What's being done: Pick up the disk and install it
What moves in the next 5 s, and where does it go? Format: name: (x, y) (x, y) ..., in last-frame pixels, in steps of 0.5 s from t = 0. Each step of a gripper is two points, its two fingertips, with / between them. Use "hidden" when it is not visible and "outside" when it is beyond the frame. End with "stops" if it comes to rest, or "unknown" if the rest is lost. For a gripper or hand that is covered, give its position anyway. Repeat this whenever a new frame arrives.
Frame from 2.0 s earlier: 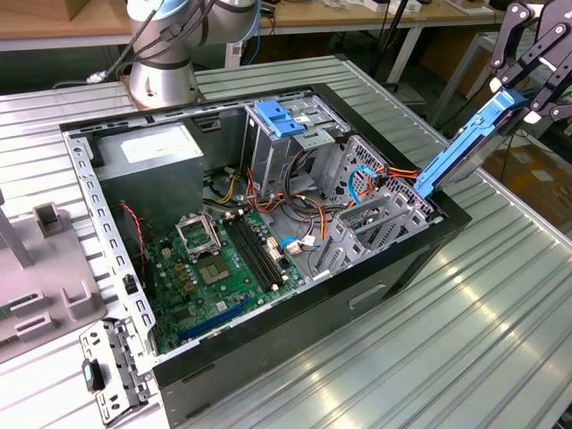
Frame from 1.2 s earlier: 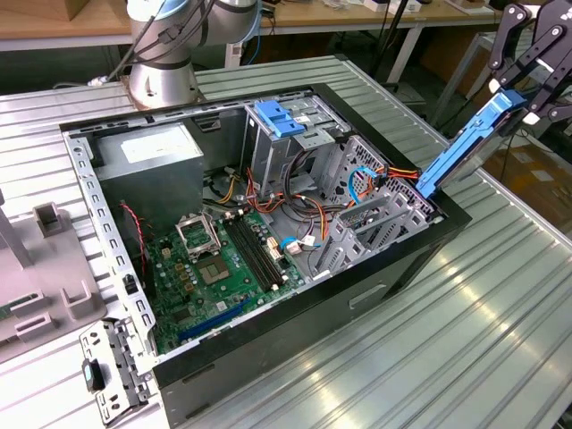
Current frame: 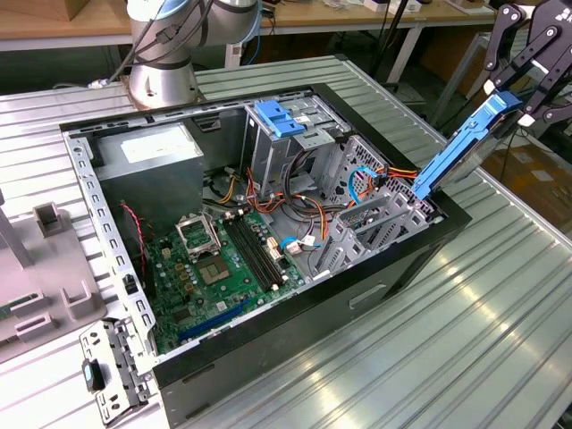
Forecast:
hard disk in blue caddy: (473, 144) (470, 145) (467, 146) (465, 147) (462, 148) (459, 148) (457, 149) (455, 150) stops
gripper: (485, 112)/(503, 128) (482, 113)/(500, 130) (479, 114)/(497, 131) (476, 115)/(494, 132) (474, 116)/(492, 133) (471, 118)/(489, 135) (469, 118)/(487, 136) (466, 120)/(484, 137) stops

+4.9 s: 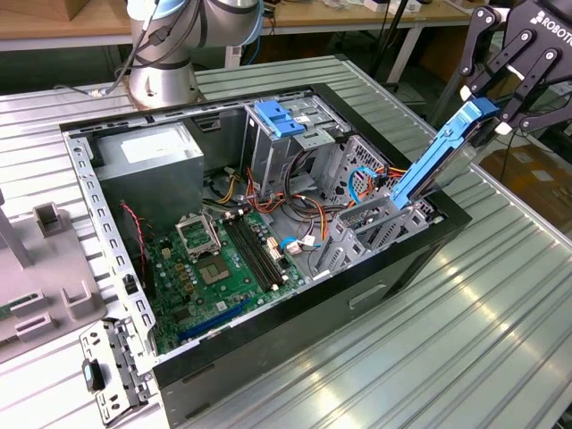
hard disk in blue caddy: (453, 151) (442, 155) (439, 157) (433, 161) (425, 164) (420, 164) (415, 164) (411, 165) (407, 166) stops
gripper: (464, 120)/(482, 137) (454, 124)/(472, 142) (449, 129)/(466, 147) (441, 133)/(458, 152) (434, 137)/(450, 155) (426, 137)/(443, 156) (421, 138)/(437, 157) (417, 140)/(432, 158) (412, 141)/(428, 159) (409, 142)/(424, 160) (406, 144)/(421, 161)

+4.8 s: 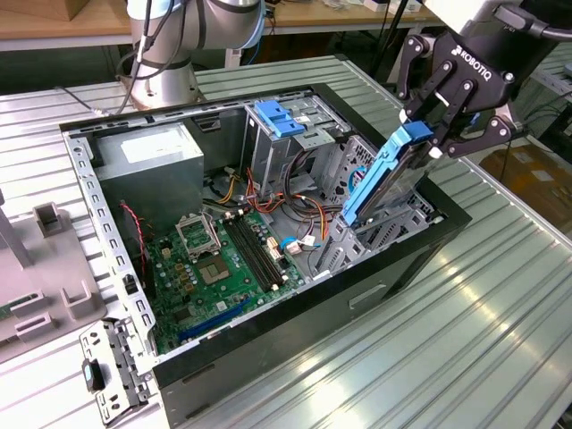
hard disk in blue caddy: (404, 168) (402, 169) (400, 172) (399, 176) (397, 179) (395, 181) (394, 183) (393, 184) (392, 186) (392, 186) (381, 204)
gripper: (407, 143)/(422, 161) (405, 145)/(420, 163) (405, 148)/(420, 165) (402, 153)/(417, 170) (400, 157)/(415, 174) (399, 159)/(413, 176) (398, 161)/(412, 178) stops

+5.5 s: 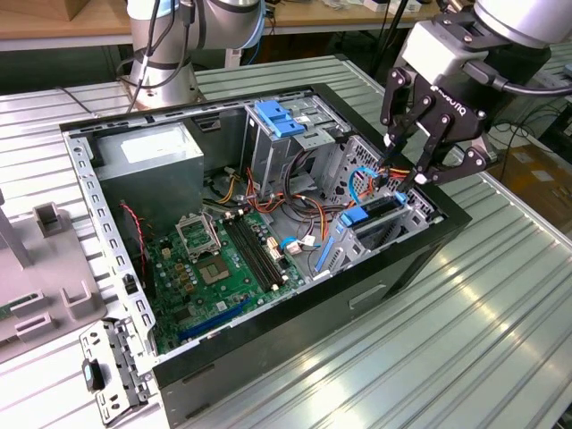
gripper: (394, 162)/(413, 184) (397, 166)/(409, 180) (402, 173)/(403, 174) (402, 173)/(403, 173) (402, 173)/(403, 173) (404, 172)/(404, 173) (410, 170)/(410, 171) (418, 167)/(418, 167) (426, 164)/(426, 164) (431, 162)/(432, 163) (428, 169)/(428, 169)

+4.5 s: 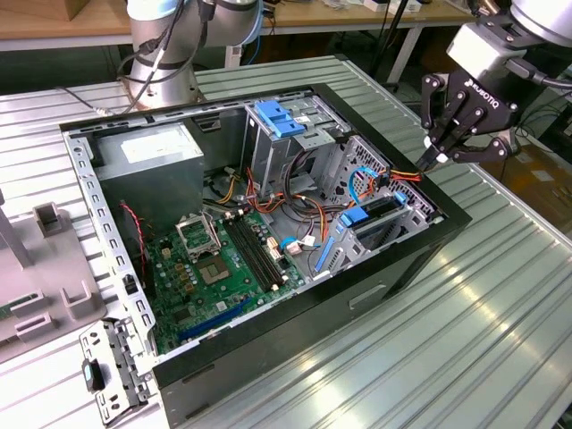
gripper: (431, 162)/(432, 163) (428, 169)/(428, 169) (427, 172)/(427, 172) (427, 173)/(427, 173) (427, 173)/(427, 173) (427, 173)/(427, 173) (422, 167)/(432, 178) (419, 163)/(435, 182) stops

